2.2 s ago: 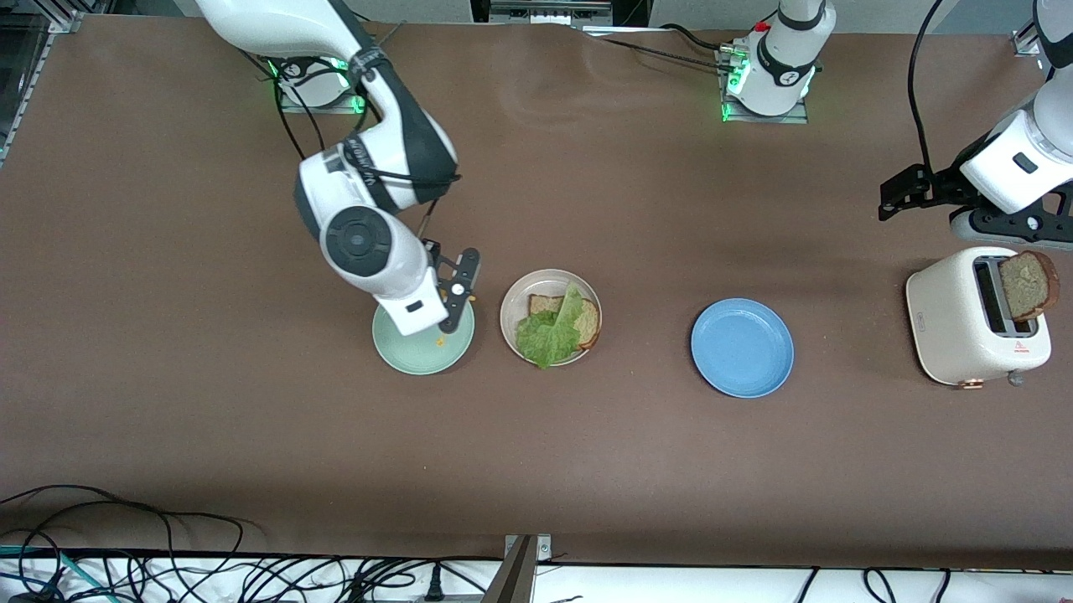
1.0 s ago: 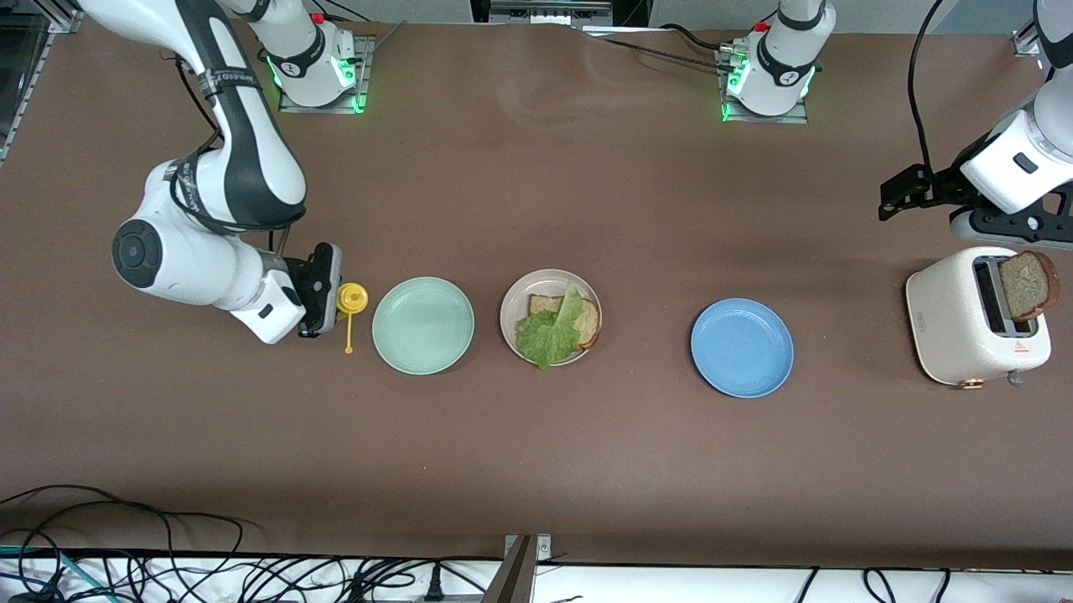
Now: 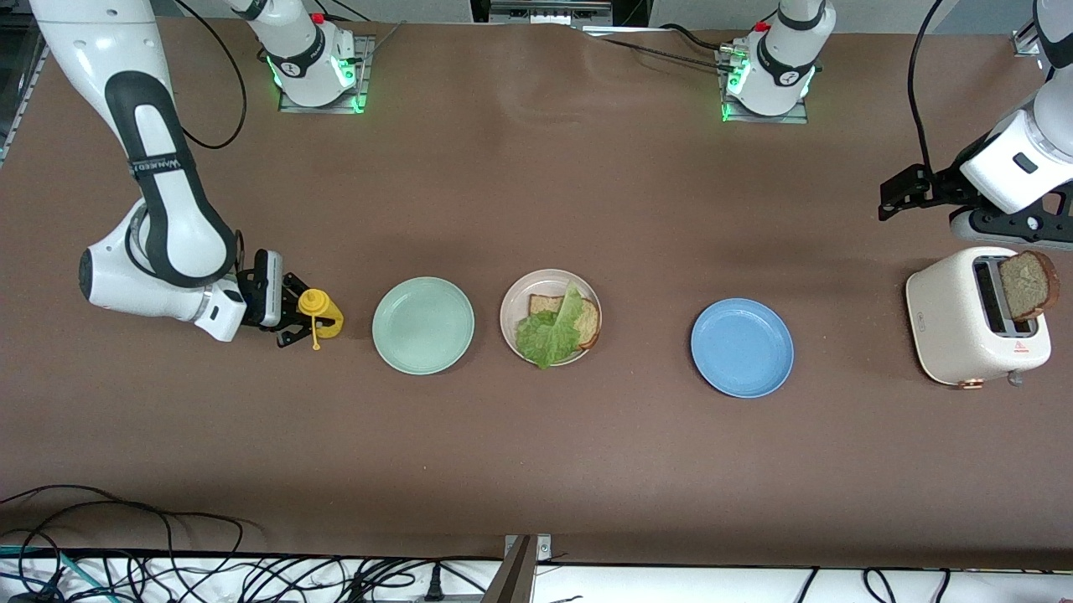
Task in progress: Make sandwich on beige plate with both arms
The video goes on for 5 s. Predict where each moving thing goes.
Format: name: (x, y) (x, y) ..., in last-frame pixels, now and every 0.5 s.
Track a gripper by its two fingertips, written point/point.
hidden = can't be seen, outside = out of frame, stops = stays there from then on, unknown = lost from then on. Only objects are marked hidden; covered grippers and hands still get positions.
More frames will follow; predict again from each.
robot's left gripper: (883, 214)/(948, 221) (883, 214)/(948, 221) (883, 214)/(948, 221) (883, 214)/(948, 221) (883, 214)/(948, 221) (883, 214)/(948, 221) (883, 214)/(948, 221) (886, 214)/(951, 221) (931, 234)/(993, 233) (1019, 264)/outside (1041, 275)/outside
robot's right gripper: (331, 322)/(331, 314) (331, 323)/(331, 315) (334, 321)/(334, 313) (336, 327)/(336, 304) (317, 340)/(318, 302) (298, 339)/(301, 301) (271, 335)/(282, 295) (243, 325)/(265, 286) (231, 308)/(268, 279) (194, 256)/(244, 245) (112, 190)/(175, 190)

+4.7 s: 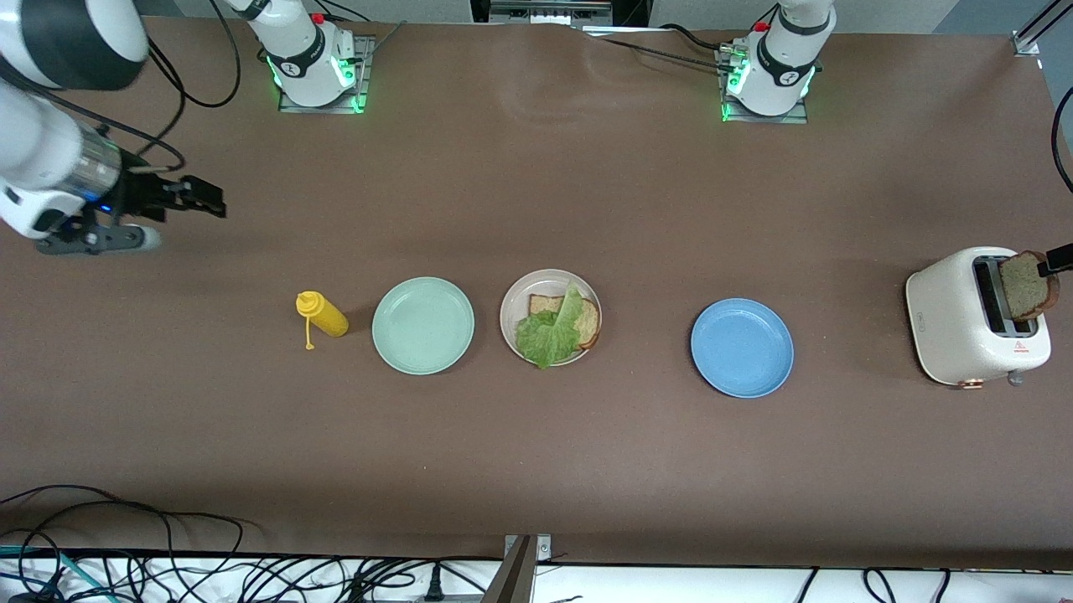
slice of brown bread: (1028, 286) (1028, 286) (1028, 286) (1025, 285) (1038, 275) (940, 279) (774, 264) (646, 283) (581, 301) (558, 315) (552, 320)
robot's left gripper: (1042, 271)/outside (1035, 275)/outside (1017, 277)/(1054, 275) (1025, 273)/(1032, 272) (1066, 254)/(1071, 253) (968, 262)/(973, 264) (788, 249)/(791, 251) (648, 266)/(650, 268) (591, 292)/(594, 293) (576, 305)/(578, 306) (567, 309)/(576, 316)
robot's right gripper: (168, 219)/(223, 214) (88, 186)/(154, 186) (71, 184)/(137, 185) (74, 186)/(141, 186) (68, 187)/(137, 186) (66, 188)/(135, 188) (72, 200)/(141, 199) stops

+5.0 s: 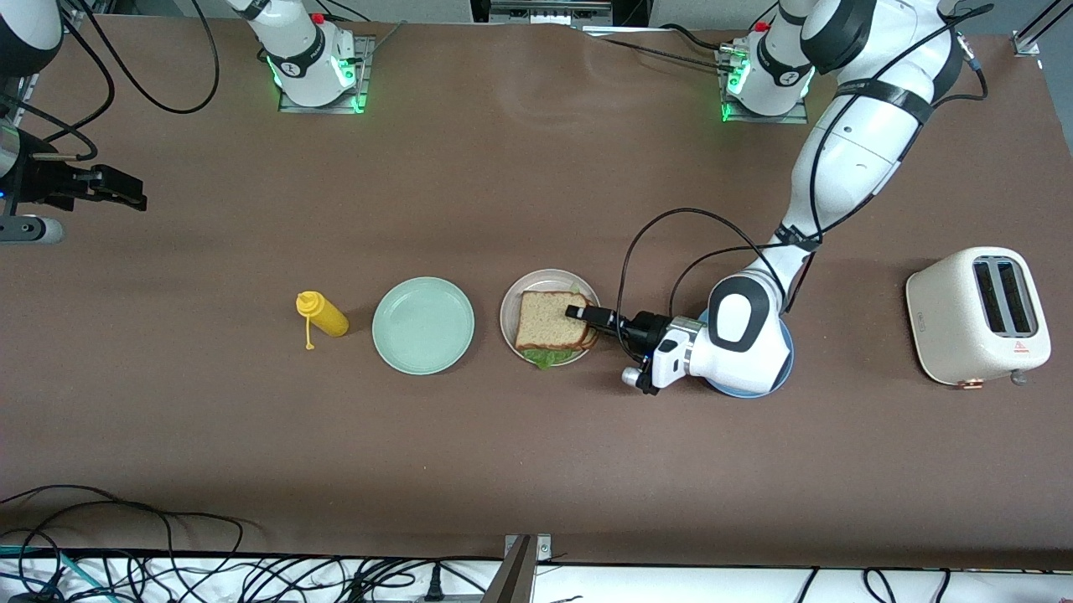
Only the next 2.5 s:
robot's left gripper: (567, 309)/(578, 317) (602, 321)/(627, 339) (663, 324)/(699, 346) (751, 291)/(805, 315) (831, 239)/(896, 257) (837, 216)/(904, 230)
robot's right gripper: (74, 204)/(141, 204) (72, 205)/(139, 205) (76, 206)/(142, 206) (105, 195)/(173, 192) (94, 188)/(166, 186) (94, 185)/(165, 183)

